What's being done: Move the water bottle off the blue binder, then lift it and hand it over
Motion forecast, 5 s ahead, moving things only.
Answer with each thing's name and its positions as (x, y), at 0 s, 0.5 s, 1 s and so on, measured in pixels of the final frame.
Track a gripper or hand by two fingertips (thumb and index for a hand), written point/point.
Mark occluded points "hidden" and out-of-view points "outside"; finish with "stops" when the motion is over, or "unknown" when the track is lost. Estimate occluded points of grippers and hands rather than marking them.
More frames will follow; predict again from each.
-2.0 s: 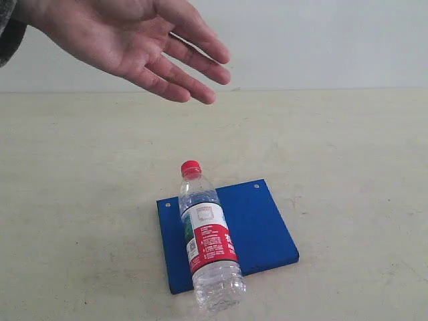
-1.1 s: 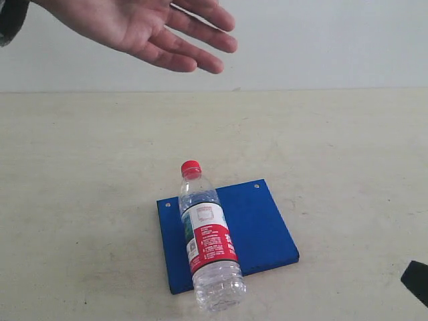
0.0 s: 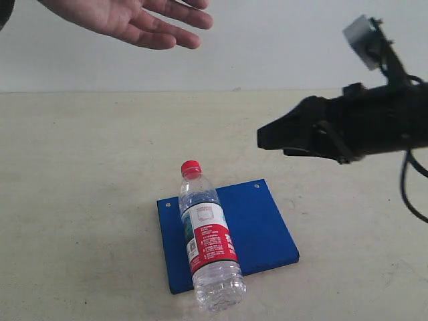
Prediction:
clear water bottle with red cap: (208, 237) (208, 237) (207, 239) (196, 247) (212, 169) (254, 89) (309, 89) (325, 120) (333, 131) (340, 137) (340, 137)
human hand: (191, 0)/(205, 3) (179, 0)/(194, 8) (178, 0)/(195, 13) (173, 0)/(191, 16) (163, 0)/(182, 10) (150, 0)/(170, 12) (150, 7)/(166, 24) (149, 19)/(165, 34) (146, 23)/(162, 38) (142, 25)/(158, 40) (141, 25)/(156, 40)
robot's right gripper: (254, 141)/(278, 149) (187, 145)/(220, 153) (178, 170)/(210, 180) (180, 187)/(194, 191) (200, 79)/(216, 78) (244, 20)/(263, 11) (295, 34)/(314, 21) (292, 31)/(322, 13) (321, 44)/(355, 40) (356, 98)/(379, 117) (367, 70)/(387, 91)

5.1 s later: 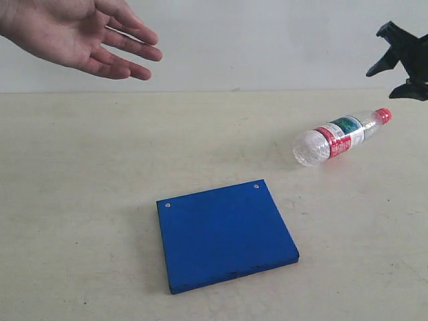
clear water bottle with red cap: (340, 137) (342, 137) (342, 136) (337, 141) (342, 110) (346, 85) stops
human hand: (140, 25)/(155, 39) (141, 26)/(155, 42) (141, 28)/(155, 44) (138, 30)/(153, 46) (137, 32)/(152, 48) (138, 40)/(153, 57) (140, 51)/(150, 74) (105, 3)/(109, 20) outside (90, 0)/(110, 7) (78, 0)/(110, 25)
robot's right gripper: (371, 77)/(392, 97) (368, 118)/(387, 138) (373, 116)/(391, 136) (362, 116)/(373, 128) (382, 33)/(398, 37) (356, 35)/(370, 30) outside outside (308, 163)/(308, 162) (329, 224)/(344, 220) (275, 231)/(306, 225)

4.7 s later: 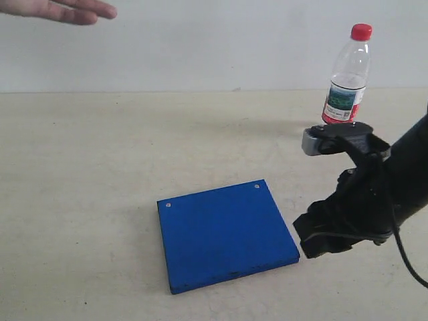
blue binder: (225, 234) (225, 234) (225, 234) (225, 234) (222, 229) (226, 211) (232, 205) (215, 184) (207, 177) (206, 171) (210, 167)
human hand: (90, 0)/(110, 7) (70, 0)/(109, 37) (90, 0)/(128, 18) (123, 0)/(158, 15) (152, 0)/(174, 3) (160, 0)/(180, 0) (159, 0)/(180, 0) (171, 0)/(191, 0) outside outside outside
robot's left gripper: outside outside (93, 198)/(95, 198) (135, 218)/(147, 207) (148, 180)/(169, 178) (164, 207)/(182, 203) (177, 207)/(189, 200) (174, 201)/(185, 194) (152, 162)/(161, 150) (164, 163)/(172, 157) (181, 161)/(187, 157)
robot's right gripper: (304, 252)/(337, 241) (282, 208)/(311, 215) (245, 256)/(270, 265) (241, 270)/(269, 271) (244, 280)/(272, 282) (228, 231)/(253, 230) (200, 214)/(222, 219) (210, 217)/(211, 217) (231, 235)/(231, 235) (229, 214)/(229, 214) (235, 209)/(235, 209)

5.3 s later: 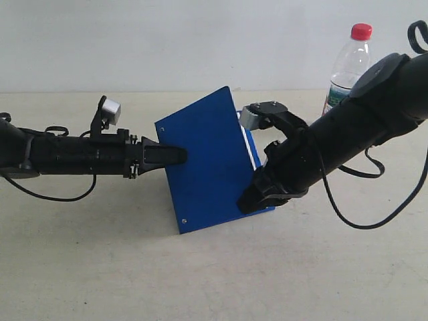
blue binder: (211, 164) (211, 163) (211, 163) (207, 161) (197, 156) (165, 169) (123, 157) (95, 84) (144, 54) (194, 7) (189, 70)
human hand: outside outside outside outside outside outside (181, 70)/(187, 54) (146, 45)/(138, 32) (155, 0)/(144, 7) outside (154, 24)/(144, 57)
robot's left gripper: (182, 160)/(188, 157) (165, 143)/(168, 144) (173, 151)/(175, 153) (194, 149)/(200, 158) (197, 134)/(200, 137) (169, 152)/(174, 158) (108, 111)/(117, 122) (68, 52)/(90, 71) outside/(4, 68) outside outside
robot's right gripper: (242, 210)/(242, 210) (232, 227)/(258, 206) (240, 196)/(270, 176) (241, 183)/(244, 181) (249, 172)/(250, 172) (352, 115)/(352, 115) (427, 16)/(427, 16) outside outside outside outside

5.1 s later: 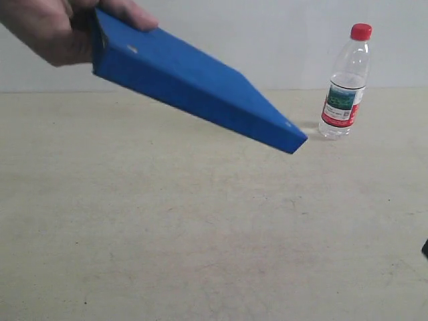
blue binder: (189, 82) (162, 119) (117, 127) (101, 138) (90, 157) (86, 176) (86, 168) (84, 203) (103, 237) (120, 214) (120, 166)
human hand: (154, 24)/(144, 57) (111, 73)/(118, 115) (50, 78)/(60, 124) (31, 82)/(38, 122) (24, 97)/(32, 138) (26, 114)/(33, 157) (21, 102)/(28, 147) (25, 132)/(31, 179) (46, 165)/(48, 213) (72, 146)/(72, 200) (68, 103)/(74, 156)
robot's right gripper: outside (426, 265)/(426, 265) outside outside stops

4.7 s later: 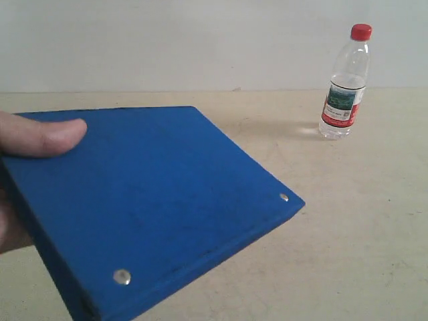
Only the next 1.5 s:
blue binder: (132, 199) (112, 144) (116, 168) (116, 185)
human hand: (84, 128)/(84, 184) (57, 87)/(67, 137) (64, 104)/(70, 157) (68, 119)/(73, 171)

